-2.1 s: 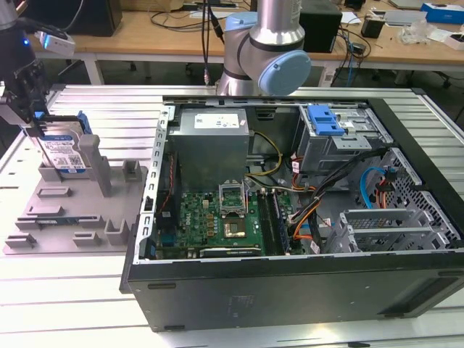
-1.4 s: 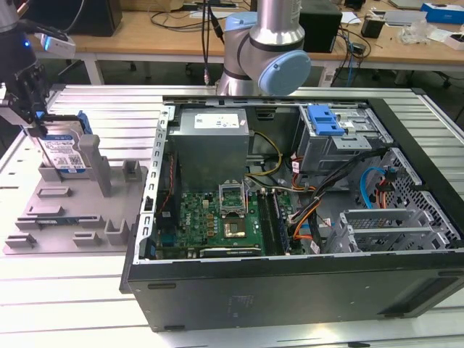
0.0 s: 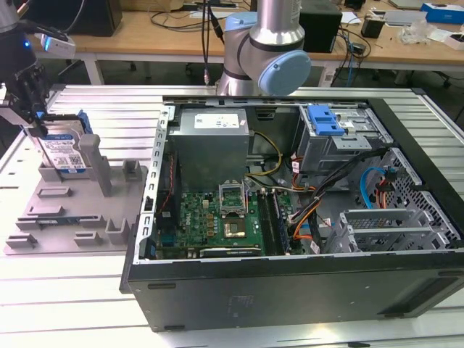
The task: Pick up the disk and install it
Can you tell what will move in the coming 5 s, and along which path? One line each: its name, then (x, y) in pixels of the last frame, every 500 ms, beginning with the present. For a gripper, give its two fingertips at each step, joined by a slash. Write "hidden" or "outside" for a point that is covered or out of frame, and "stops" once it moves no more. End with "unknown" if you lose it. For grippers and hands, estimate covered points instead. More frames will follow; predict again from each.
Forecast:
hard disk in blue caddy: (63, 148) (63, 148) (63, 147) (62, 144) (59, 140) (57, 136) (54, 131) (51, 127) (49, 123) (47, 118) (44, 114)
gripper: (48, 130)/(43, 139) (48, 130)/(43, 139) (48, 129)/(43, 138) (47, 126)/(42, 135) (44, 122)/(39, 131) (42, 118)/(37, 126) (40, 112)/(34, 121) (37, 107)/(32, 116) (35, 103)/(29, 112) (33, 98)/(27, 107) (30, 93)/(24, 102)

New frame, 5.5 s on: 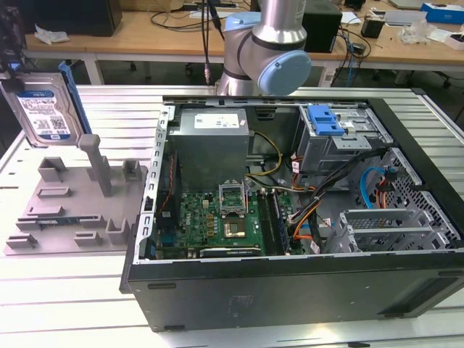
hard disk in blue caddy: (42, 109) (37, 101) (32, 92) (28, 86) (23, 74) (20, 66) (18, 61) (17, 58) (16, 56) (17, 54) (26, 55)
gripper: (27, 86)/(20, 95) (23, 78)/(16, 87) (19, 71)/(12, 79) (13, 59)/(6, 67) (8, 48)/outside (3, 38)/outside outside outside outside (1, 26)/outside (15, 27)/(6, 34)

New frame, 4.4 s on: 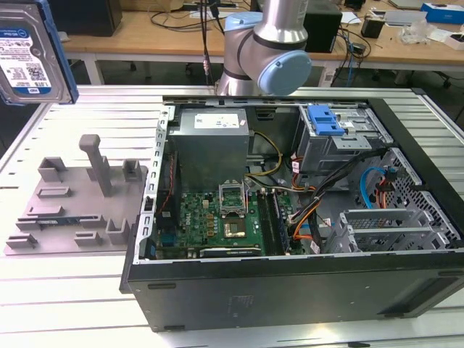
hard disk in blue caddy: (15, 54) (24, 54) (33, 56) (38, 59) (44, 62) (57, 65) (72, 67) (87, 69) (98, 71) (108, 73) (118, 75)
gripper: outside (13, 27)/(4, 34) (19, 28)/(11, 35) (22, 31)/(14, 38) (29, 34)/(21, 41) (41, 36)/(33, 43) (56, 38)/(49, 46) (71, 39)/(65, 47) (86, 41)/(80, 49) (96, 42)/(91, 50) (104, 44)/(99, 52)

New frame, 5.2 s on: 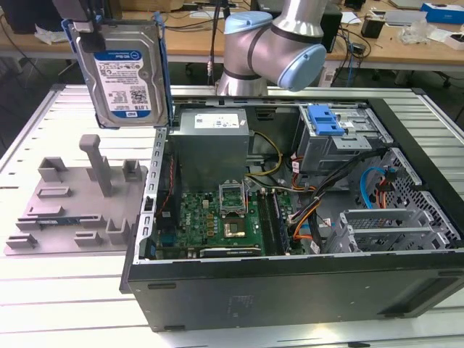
hard disk in blue caddy: (122, 75) (134, 79) (144, 82) (158, 87) (174, 92) (187, 98) (200, 102) (213, 106) (225, 109) (239, 113) (254, 118)
gripper: (107, 45)/(103, 53) (119, 48)/(115, 56) (129, 50)/(126, 59) (141, 54)/(138, 63) (157, 59)/(156, 69) (172, 64)/(171, 74) (183, 67)/(183, 78) (198, 71)/(199, 82) (211, 74)/(212, 85) (220, 76)/(222, 88) (237, 81)/(240, 92)

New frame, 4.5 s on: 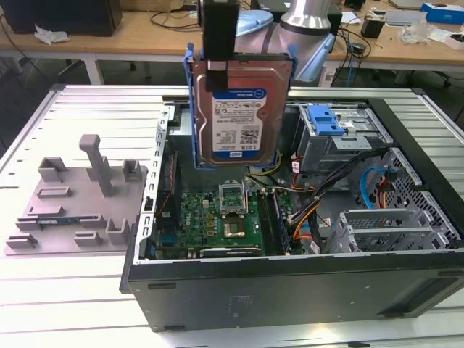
hard disk in blue caddy: (239, 113) (254, 118) (266, 121) (273, 123) (280, 124) (287, 126) (289, 127) (289, 127) (290, 128) (291, 130) (293, 131)
gripper: (220, 76)/(222, 88) (237, 81)/(240, 92) (252, 84)/(256, 96) (267, 87)/(272, 99) (273, 88)/(278, 101) (273, 88)/(278, 101) (273, 88)/(278, 101) (273, 88)/(278, 101) (273, 89)/(278, 101) (274, 91)/(279, 105) (275, 92)/(280, 106)

